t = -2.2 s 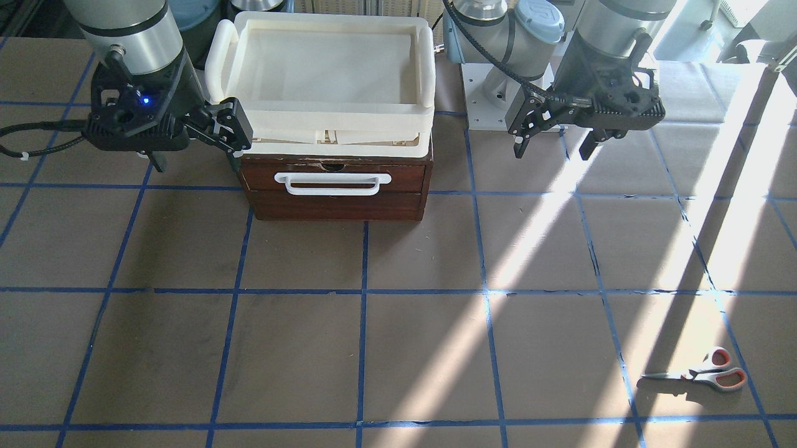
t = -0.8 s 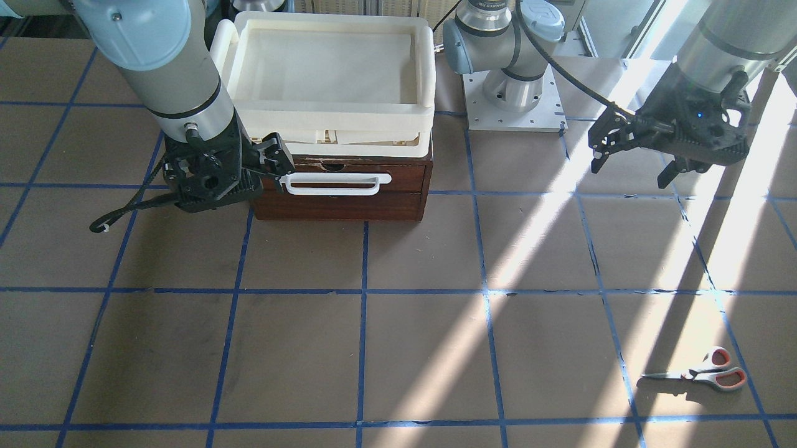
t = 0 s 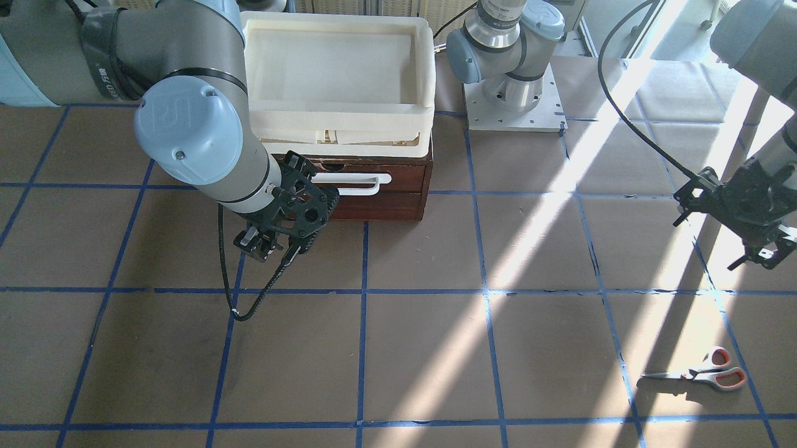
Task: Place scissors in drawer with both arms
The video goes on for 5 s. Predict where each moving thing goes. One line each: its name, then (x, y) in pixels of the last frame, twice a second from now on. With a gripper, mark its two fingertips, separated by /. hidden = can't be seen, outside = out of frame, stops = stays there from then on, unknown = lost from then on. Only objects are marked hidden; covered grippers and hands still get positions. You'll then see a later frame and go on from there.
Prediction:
scissors with orange-grey handles: (702, 372) (702, 372) (702, 372) (702, 372) (702, 372) (702, 372) (702, 372) (701, 367) (704, 366) (690, 360) (665, 351)
wooden drawer with white handle: (335, 178) (335, 178) (335, 178) (335, 179) (335, 180) (335, 183) (335, 188) (333, 198) (333, 208) (332, 214) (331, 218)
robot's left gripper: (727, 265)/(677, 226) (733, 316)/(697, 271) (722, 349)/(692, 305) (717, 373)/(690, 329) (709, 384)/(684, 340) (708, 387)/(685, 345) (701, 389)/(679, 347) (693, 383)/(681, 359) (689, 377)/(686, 372) (689, 379)/(686, 375) (669, 372)/(666, 367)
robot's right gripper: (308, 193)/(278, 241) (322, 179)/(315, 229) (345, 185)/(346, 234) (332, 184)/(336, 231) (330, 185)/(334, 229) (331, 192)/(334, 227) (333, 206)/(337, 240) (332, 229)/(336, 264) (333, 247)/(337, 283) (328, 264)/(331, 300) (327, 275)/(330, 312)

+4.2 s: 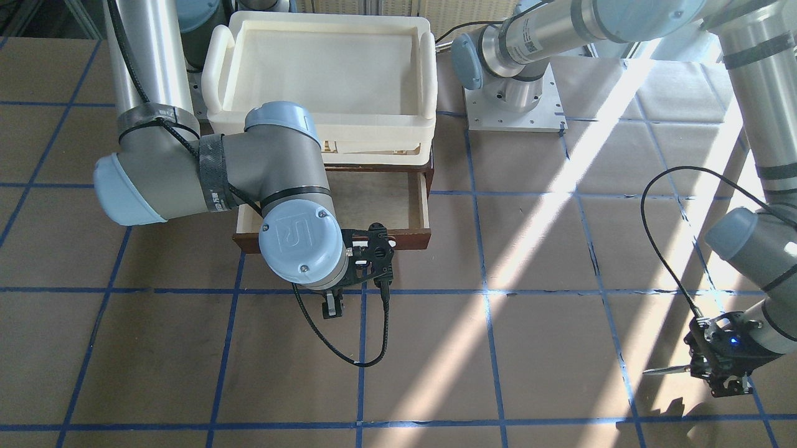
scissors with orange-grey handles: (705, 366) (680, 357) (655, 347) (626, 336) (580, 317) (519, 286) (457, 254) (396, 223) (384, 223) (373, 223) (364, 223)
robot's left gripper: (690, 378)/(687, 373) (682, 378)/(680, 373) (656, 367)/(654, 362) (622, 349)/(620, 344) (573, 333)/(571, 328) (526, 311)/(524, 306) (453, 275)/(453, 270) (385, 240)/(386, 235) (358, 224)/(359, 220) stops
robot's right gripper: (331, 255)/(335, 291) (327, 270)/(330, 307) (328, 278)/(331, 314) (328, 282)/(332, 318) (324, 281)/(321, 333) (274, 249)/(242, 306) (224, 183)/(157, 214) (203, 140)/(128, 144) (213, 126)/(143, 120) (238, 125)/(171, 119) (245, 126)/(178, 121)

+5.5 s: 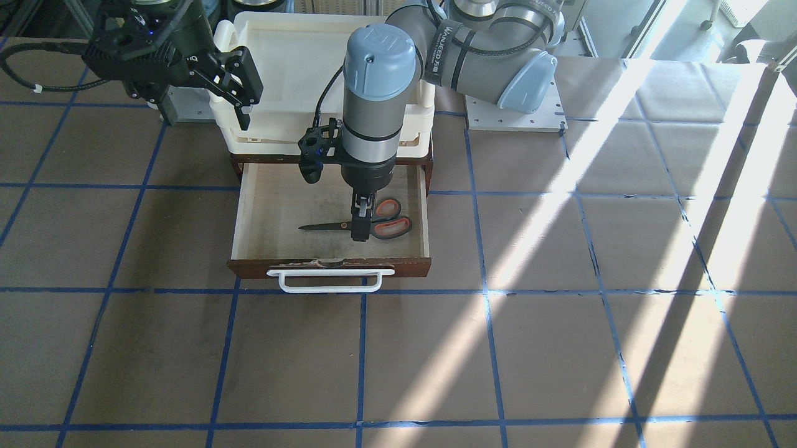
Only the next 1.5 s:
robot's left gripper: (358, 236)/(362, 204) (384, 217)/(366, 176) (475, 206)/(421, 179) (567, 193)/(504, 187)

